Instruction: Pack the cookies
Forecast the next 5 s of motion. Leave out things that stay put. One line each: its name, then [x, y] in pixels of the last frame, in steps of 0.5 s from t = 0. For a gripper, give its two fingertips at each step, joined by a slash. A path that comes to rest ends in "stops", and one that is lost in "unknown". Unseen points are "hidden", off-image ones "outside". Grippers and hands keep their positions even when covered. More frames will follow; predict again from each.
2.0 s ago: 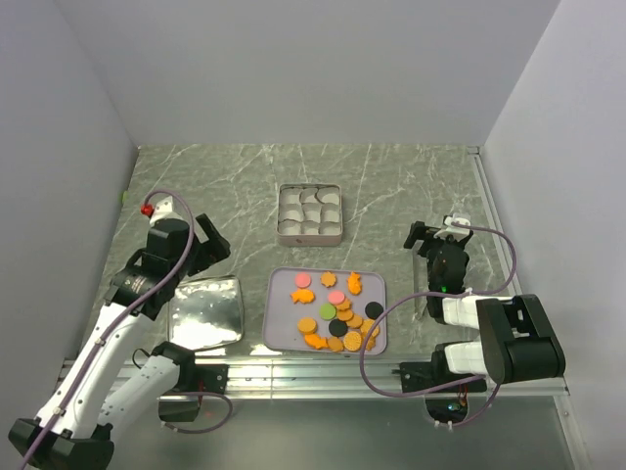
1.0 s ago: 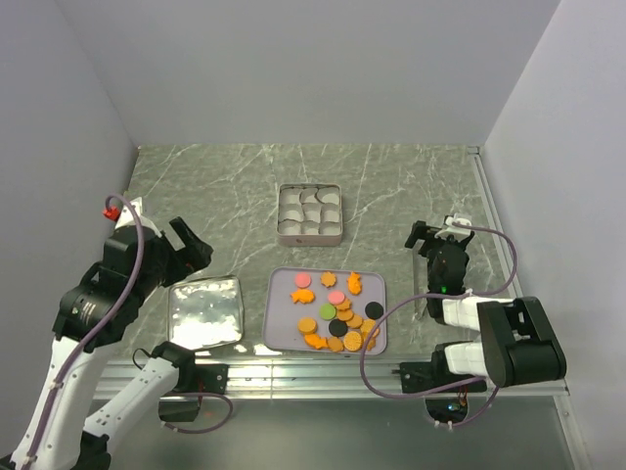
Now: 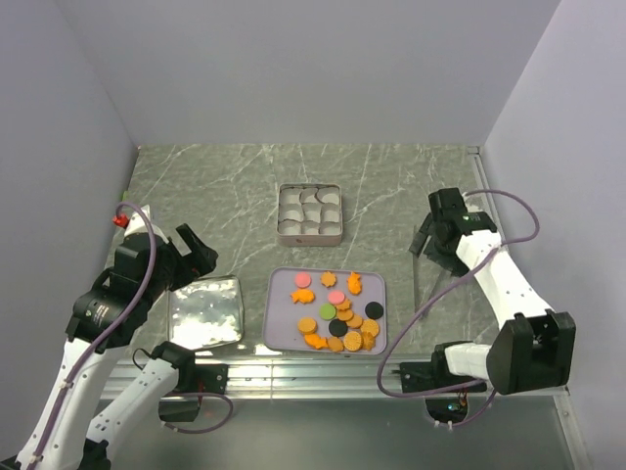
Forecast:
metal tongs: [428, 271] [428, 271] [428, 271] [428, 271] [413, 250] [400, 240] [393, 252] [377, 274] [367, 287] [363, 290] [356, 272]
orange fish-shaped cookie: [354, 284] [354, 284] [354, 284] [354, 284] [354, 284] [354, 284] [354, 284] [354, 284] [354, 283] [352, 279] [343, 256]
robot's left gripper: [182, 269]/[214, 253] [179, 274]/[212, 259] [185, 276]/[215, 261] [188, 276]/[216, 262] [189, 278]/[216, 263] [199, 274]/[225, 260] [207, 276]/[233, 264] [210, 276]/[235, 264] [209, 277]/[234, 265] [206, 280]/[231, 268] [204, 279]/[230, 267]
robot's right gripper: [421, 257]/[451, 273] [404, 287]/[434, 299] [407, 285]/[434, 299] [413, 280]/[434, 293] [407, 266]/[421, 274] [392, 247]/[405, 253] [389, 259]/[402, 264] [376, 291]/[392, 293] [370, 297]/[387, 297] [363, 303]/[380, 300] [366, 303]/[377, 301]

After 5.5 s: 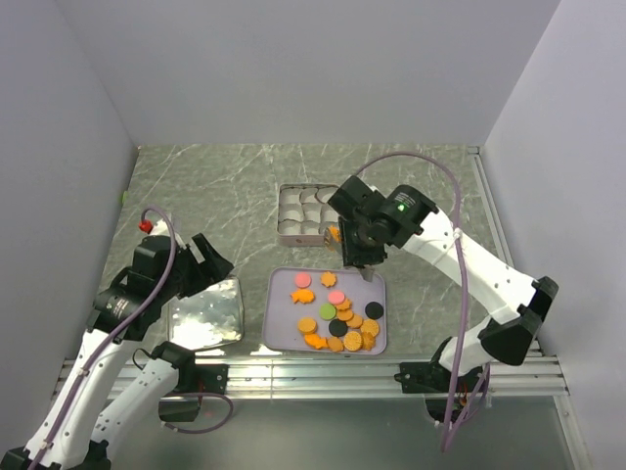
metal tongs: [349, 255] [338, 219] [340, 202] [341, 201] [341, 201] [348, 195] [357, 203] [359, 262] [343, 283] [340, 287] [335, 281]
orange fish-shaped cookie: [335, 234] [326, 205] [329, 194] stops
robot's left gripper: [204, 278]/[231, 265] [187, 269]/[218, 255] [163, 262]/[197, 247] [168, 264]/[203, 251] [172, 263]/[206, 251] [175, 267]/[208, 255] [188, 261]/[220, 250] [198, 249]/[230, 239] [198, 255]/[229, 244] stops
robot's right gripper: [348, 265]/[359, 264] [338, 219]/[349, 218] [338, 204]/[348, 204] [340, 205]/[350, 204] [338, 203]/[350, 203] [338, 198]/[352, 198] [355, 217]/[370, 217] [355, 278]/[370, 277] [341, 294]/[356, 291] [341, 297]/[357, 293] [340, 296]/[352, 292]

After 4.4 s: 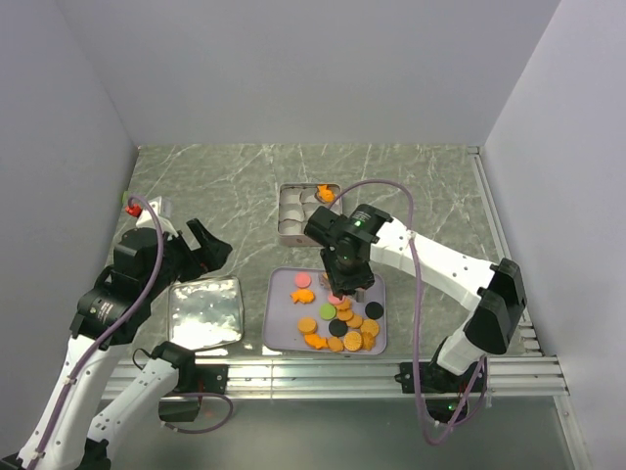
metal tongs: [340, 287] [339, 288] [320, 254] [321, 221] [320, 205] [319, 202] [317, 202] [316, 201] [317, 195] [313, 247] [317, 284]
orange flower-shaped cookie: [328, 279] [328, 279] [306, 240] [309, 210] [309, 196] stops
robot's left gripper: [198, 257]/[229, 246] [200, 256]/[231, 246] [200, 256]/[231, 246] [194, 254]/[226, 242] [185, 258]/[217, 246] [177, 263]/[211, 252] [174, 263]/[209, 252] [170, 266]/[205, 255] [167, 268]/[200, 254] [176, 272]/[207, 258] [189, 271]/[219, 258]
robot's right gripper: [341, 297]/[357, 293] [341, 297]/[354, 293] [323, 272]/[335, 269] [310, 223]/[322, 221] [321, 211]/[332, 210] [319, 207]/[330, 207] [314, 207]/[329, 208] [313, 207]/[330, 208] [319, 195]/[337, 195] [312, 270]/[331, 264] [320, 297]/[337, 291]

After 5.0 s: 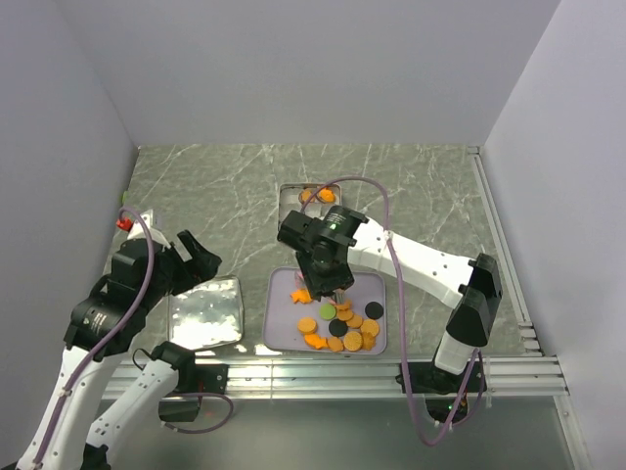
metal tongs: [318, 286] [312, 290] [310, 289] [310, 274] [306, 234] [304, 207] [303, 201] [302, 196] [301, 196] [308, 190] [318, 223]
round pink cookie: [303, 280] hidden hidden [299, 264] [296, 222] [294, 193] [294, 189] [294, 185] [294, 194] stops
robot's left gripper: [189, 271]/[218, 258] [186, 277]/[215, 264] [184, 281]/[213, 267] [184, 281]/[213, 267] [182, 276]/[211, 261] [176, 271]/[206, 256] [173, 273]/[204, 257] [175, 271]/[205, 255] [175, 270]/[205, 254] [170, 271]/[201, 255] [177, 271]/[207, 256]
robot's right gripper: [320, 298]/[338, 292] [315, 303]/[332, 296] [313, 300]/[327, 294] [311, 295]/[323, 290] [287, 244]/[299, 241] [304, 212]/[315, 211] [300, 207]/[311, 207] [301, 202]/[313, 202] [301, 202]/[316, 202] [305, 200]/[321, 200] [310, 246]/[327, 243]

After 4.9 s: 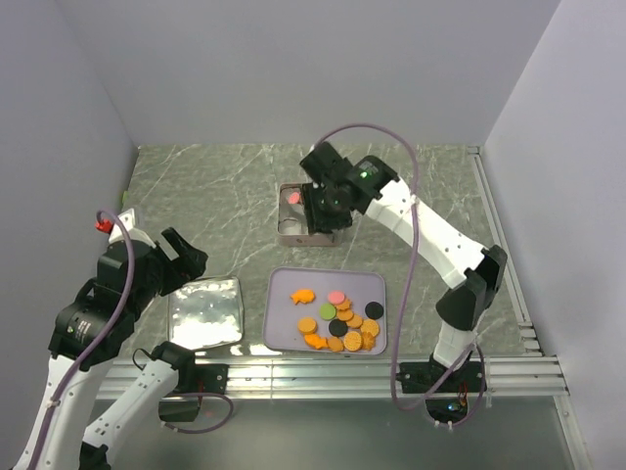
metal tongs: [318, 216] [318, 266] [320, 297] [321, 306] [318, 297] [310, 277] [307, 250] [309, 218] [305, 214] stops
orange fish-shaped cookie: [303, 296] [303, 296] [303, 296] [303, 295] [299, 284] [293, 264] [292, 238] [294, 207] stops
robot's left gripper: [174, 269]/[204, 254] [185, 274]/[215, 260] [184, 276]/[213, 264] [184, 276]/[213, 264] [183, 280]/[212, 266] [183, 283]/[210, 270] [175, 282]/[204, 267] [168, 284]/[195, 268] [163, 283]/[191, 265] [159, 277]/[190, 259] [162, 269]/[195, 252]
robot's right gripper: [312, 232]/[329, 229] [323, 290]/[340, 284] [320, 308]/[339, 299] [326, 320]/[344, 310] [329, 320]/[341, 312] [323, 305]/[333, 300] [319, 252]/[329, 249] [322, 224]/[333, 222] [306, 221]/[316, 220] stops

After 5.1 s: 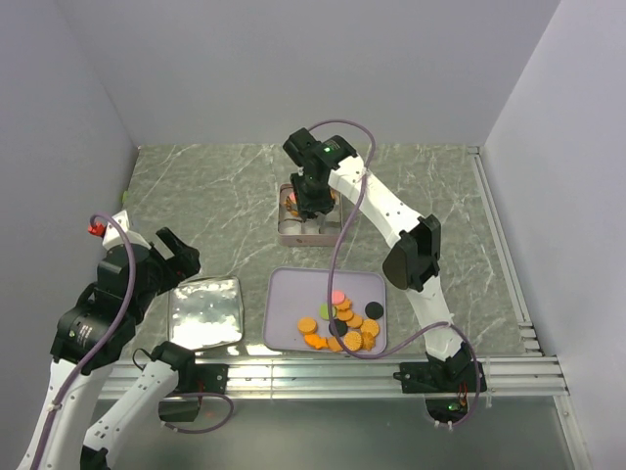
metal tongs: [304, 214] [304, 213] [317, 205] [341, 280] [341, 295] [341, 302] [342, 303] [341, 308] [337, 303] [313, 242] [317, 218]
robot's left gripper: [162, 267]/[195, 251] [162, 267]/[195, 251] [166, 268]/[199, 253] [187, 268]/[217, 257] [196, 268]/[225, 258] [195, 272]/[224, 261] [195, 271]/[224, 261] [195, 272]/[223, 261] [195, 272]/[224, 261] [193, 270]/[223, 258] [187, 267]/[217, 254]
robot's right gripper: [305, 220]/[318, 218] [305, 220]/[319, 218] [315, 214]/[330, 212] [346, 296]/[361, 292] [342, 308]/[359, 304] [341, 316]/[358, 311] [343, 315]/[360, 310] [342, 320]/[358, 315] [343, 319]/[355, 314] [306, 253]/[318, 251] [319, 226]/[330, 225]

